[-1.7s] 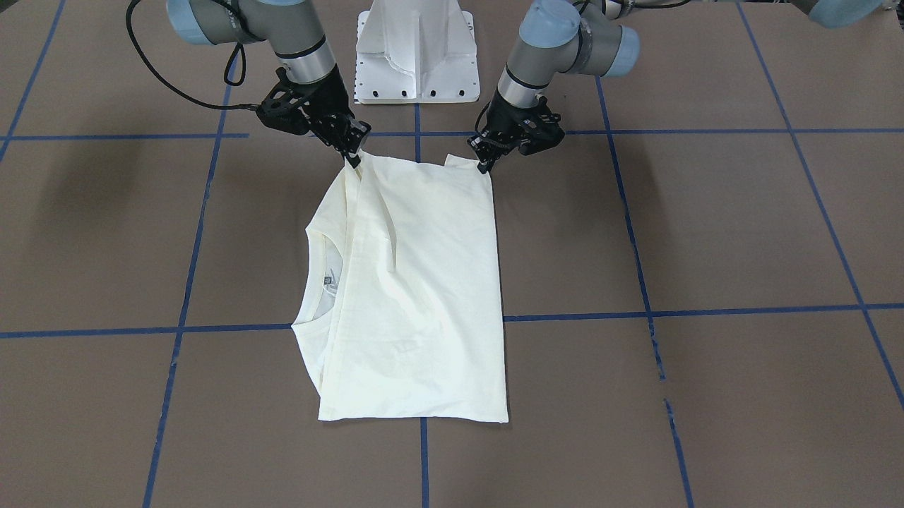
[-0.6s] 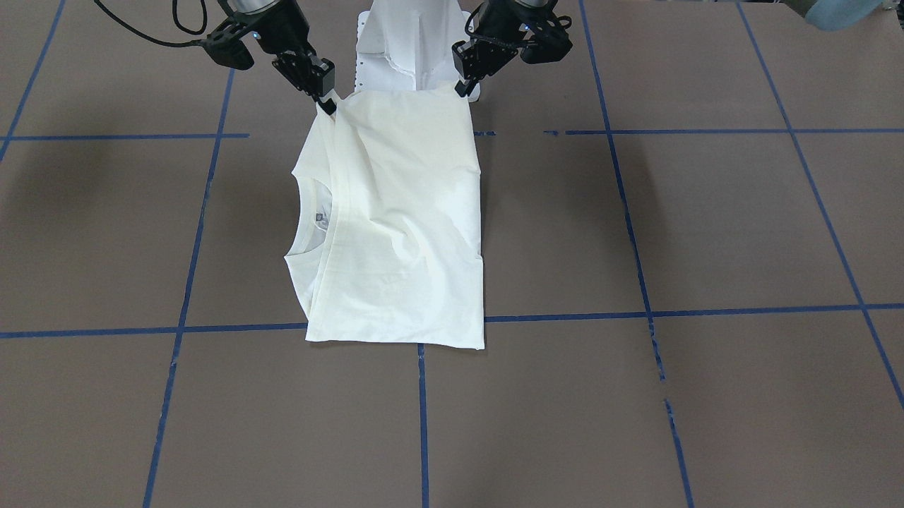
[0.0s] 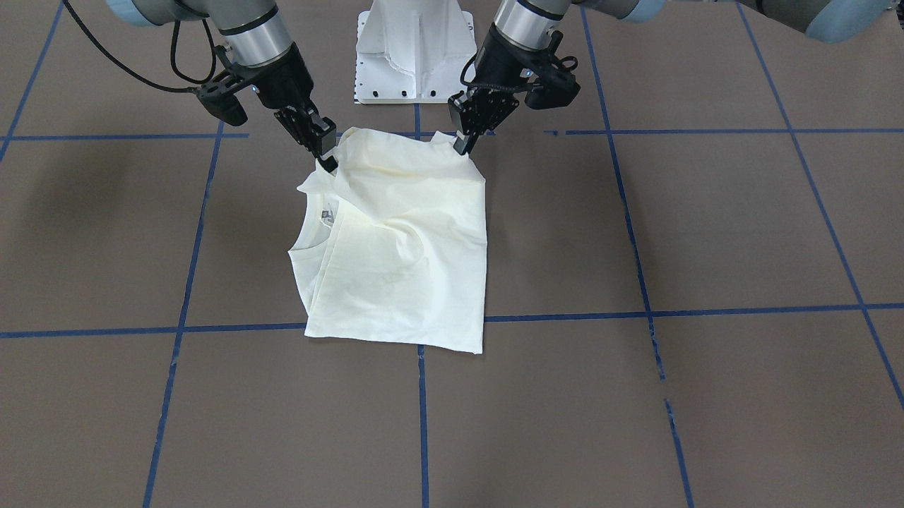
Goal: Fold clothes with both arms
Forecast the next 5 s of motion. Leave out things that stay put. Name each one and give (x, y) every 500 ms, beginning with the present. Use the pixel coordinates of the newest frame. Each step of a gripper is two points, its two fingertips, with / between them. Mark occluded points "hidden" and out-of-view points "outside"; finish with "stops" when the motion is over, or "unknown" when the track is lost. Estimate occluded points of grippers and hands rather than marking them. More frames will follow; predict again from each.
white t-shirt: (397, 244) (394, 261) (392, 279) (386, 291) (380, 302) (376, 310) stops
robot's left gripper: (461, 154)/(460, 154) (461, 226)/(459, 226) (463, 282)/(461, 282) (474, 338)/(459, 341) (505, 336)/(476, 341) (506, 335)/(479, 340) (481, 359)/(455, 362) (474, 364)/(449, 365) (460, 369)/(435, 369) (453, 369)/(430, 369) (438, 370)/(436, 370)
robot's right gripper: (332, 172)/(330, 171) (329, 220)/(328, 219) (326, 271)/(324, 270) (318, 319)/(317, 318) (303, 332)/(302, 331) (299, 348)/(297, 347) stops

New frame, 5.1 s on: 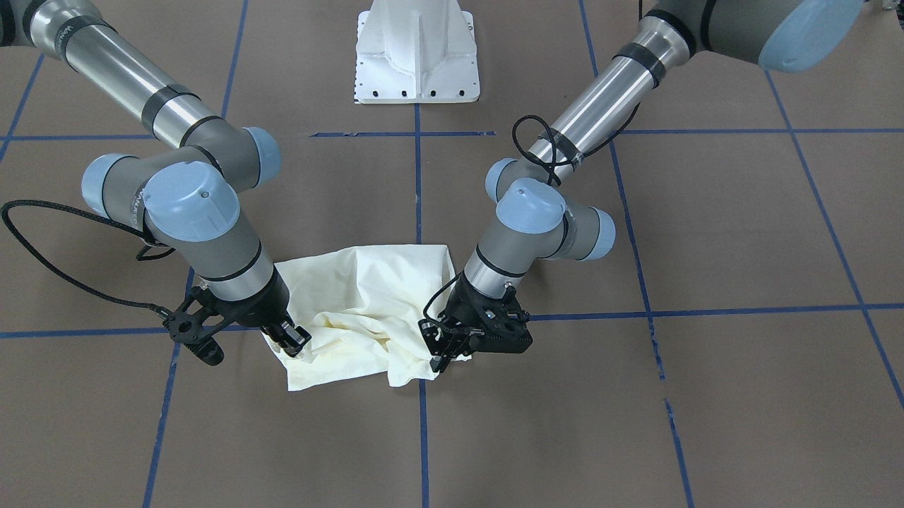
white t-shirt: (371, 313) (375, 318) (379, 322) (383, 328) (388, 339) (393, 350) stops
robot's left gripper: (437, 369)/(435, 369) (459, 355)/(457, 354) (474, 349)/(472, 349) (486, 354)/(484, 354) (498, 361)/(496, 361) (543, 373)/(522, 373) (600, 371)/(574, 371) (726, 341)/(695, 333) (876, 300)/(836, 289) outside outside
robot's right gripper: (295, 353)/(293, 352) (286, 361)/(284, 360) (302, 376)/(300, 375) (309, 385)/(306, 383) (315, 409)/(277, 386) (318, 402)/(272, 378) (245, 398)/(198, 376) (49, 379)/outside outside outside outside

